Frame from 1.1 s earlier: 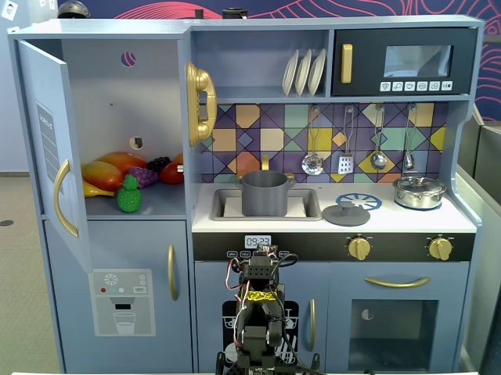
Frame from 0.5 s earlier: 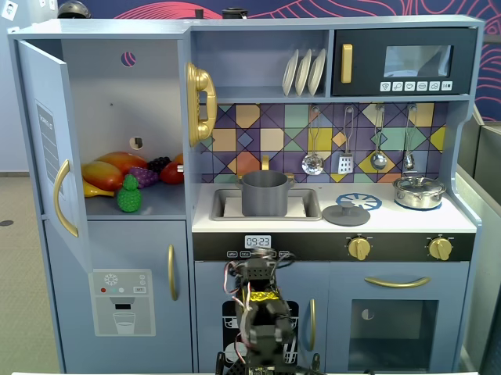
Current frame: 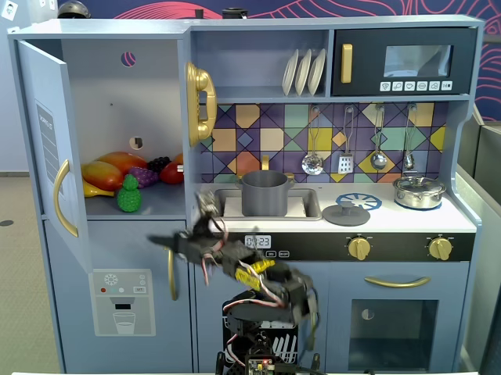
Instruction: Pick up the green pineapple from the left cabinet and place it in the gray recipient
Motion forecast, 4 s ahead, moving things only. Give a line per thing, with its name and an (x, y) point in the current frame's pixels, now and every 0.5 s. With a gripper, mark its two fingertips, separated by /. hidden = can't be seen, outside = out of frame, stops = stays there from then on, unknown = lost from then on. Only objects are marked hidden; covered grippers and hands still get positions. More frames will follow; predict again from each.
green toy pineapple: (129, 195) (129, 195) (129, 194) (137, 187) (191, 173) hidden hidden (272, 187) (272, 188)
black robot gripper: (147, 238)/(151, 237) (125, 211)/(135, 208) (114, 200)/(142, 195) (123, 194)/(148, 189) (177, 185)/(202, 176) (219, 175)/(244, 171) (251, 173)/(276, 172) (250, 209)/(269, 208) (256, 255)/(261, 255)

